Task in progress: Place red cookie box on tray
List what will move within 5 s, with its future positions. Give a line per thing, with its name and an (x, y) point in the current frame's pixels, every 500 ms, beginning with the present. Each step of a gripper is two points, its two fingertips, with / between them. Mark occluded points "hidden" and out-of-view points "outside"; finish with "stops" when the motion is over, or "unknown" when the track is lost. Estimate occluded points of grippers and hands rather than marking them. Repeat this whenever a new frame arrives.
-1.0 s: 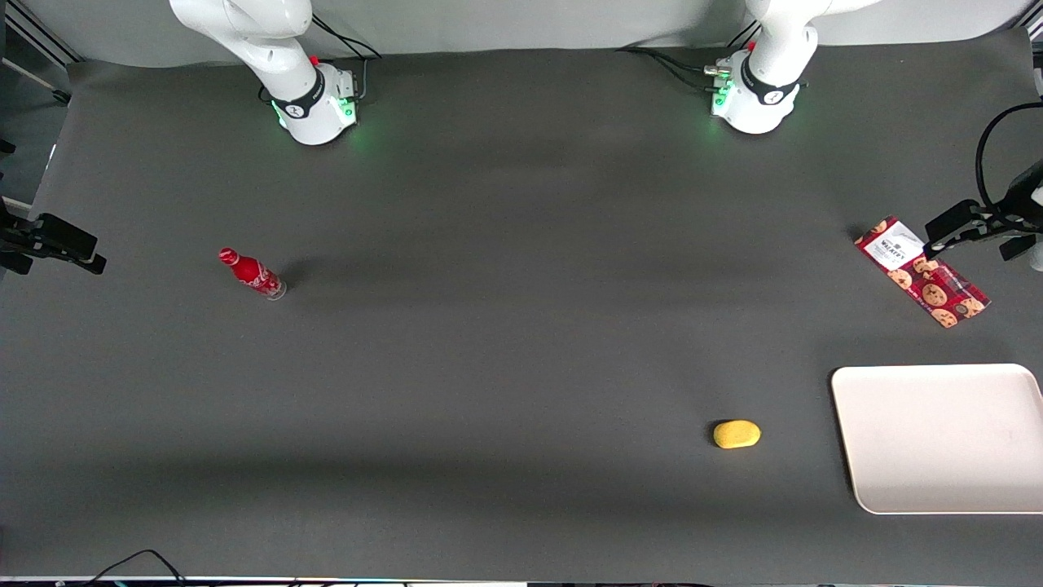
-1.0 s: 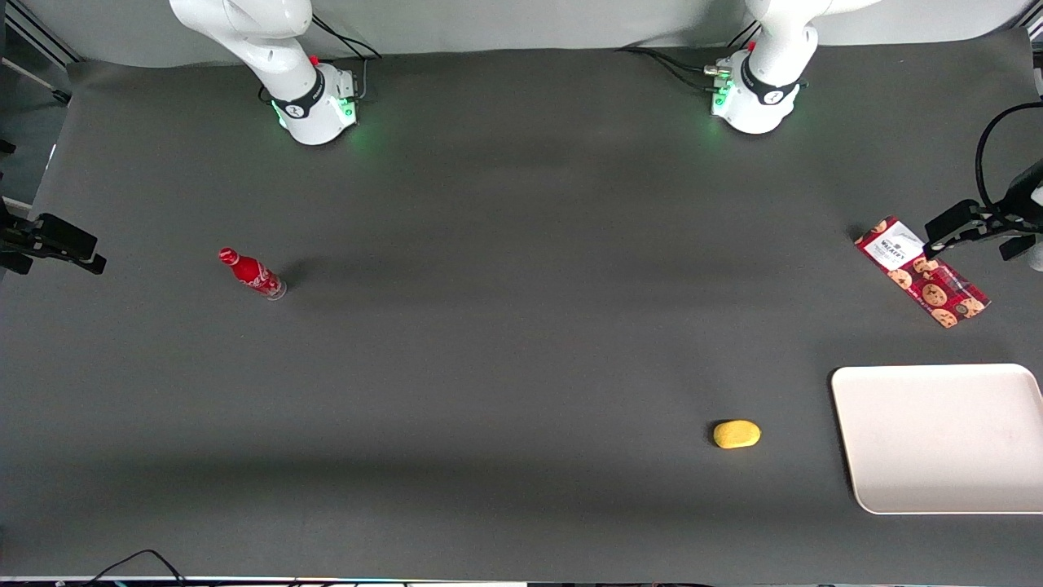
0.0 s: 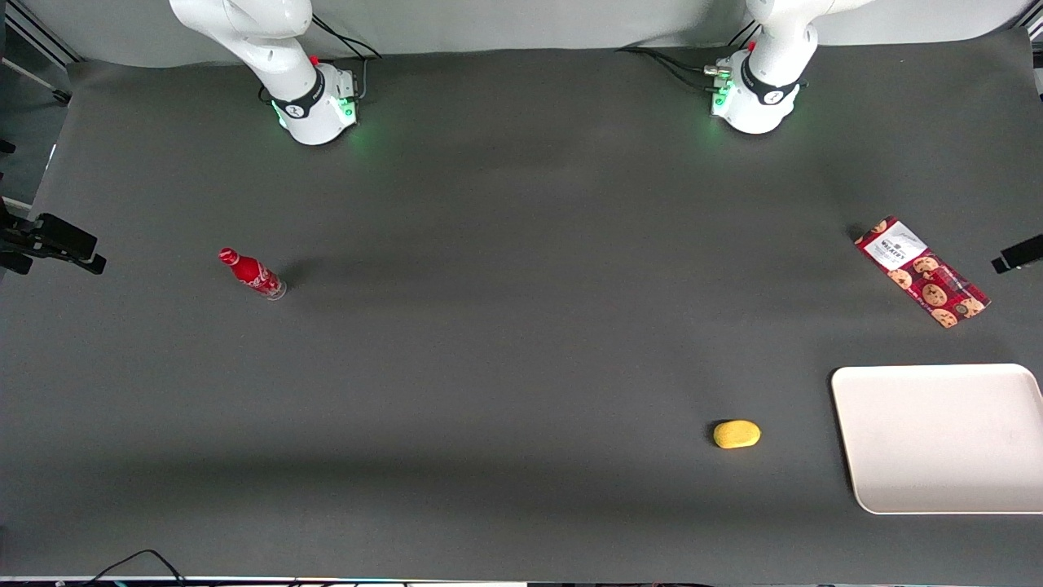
red cookie box: (922, 272) (922, 272) (922, 272) (922, 272) (922, 272) (922, 272) (928, 273) (967, 280) (1034, 297) (1041, 334) hidden
gripper: (995, 267)/outside (999, 295)/(1036, 272) (957, 292)/(990, 269) (921, 281)/(953, 259) (913, 281)/(944, 259) (912, 278)/(931, 265) (915, 274)/(918, 272) (960, 284)/(963, 283) outside outside outside

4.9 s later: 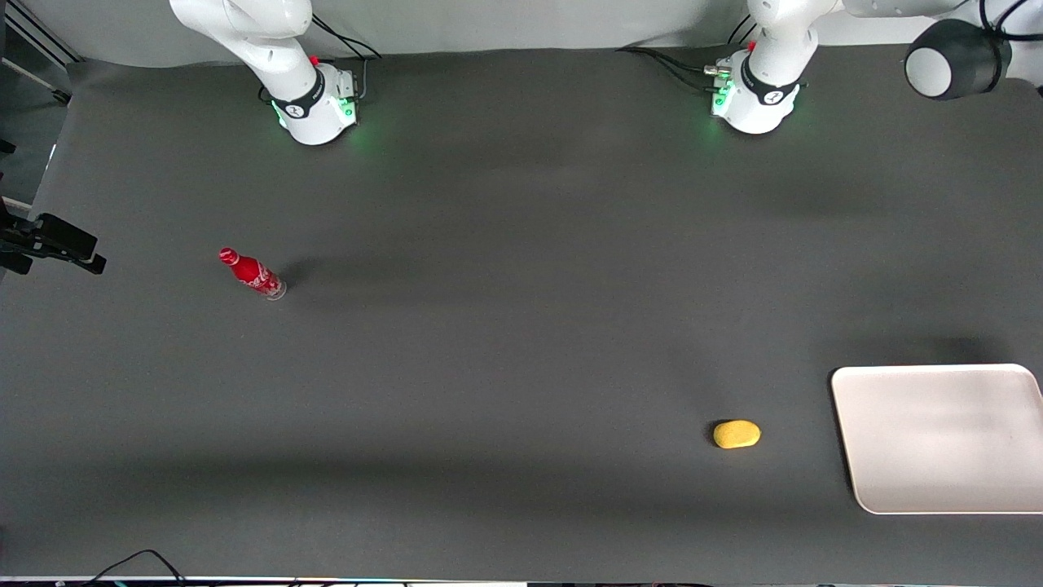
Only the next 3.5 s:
gripper: outside outside (1039, 412)/(1041, 412) (1024, 413)/outside outside (1020, 343)/outside (968, 280)/(1032, 283) (904, 237)/(970, 240)

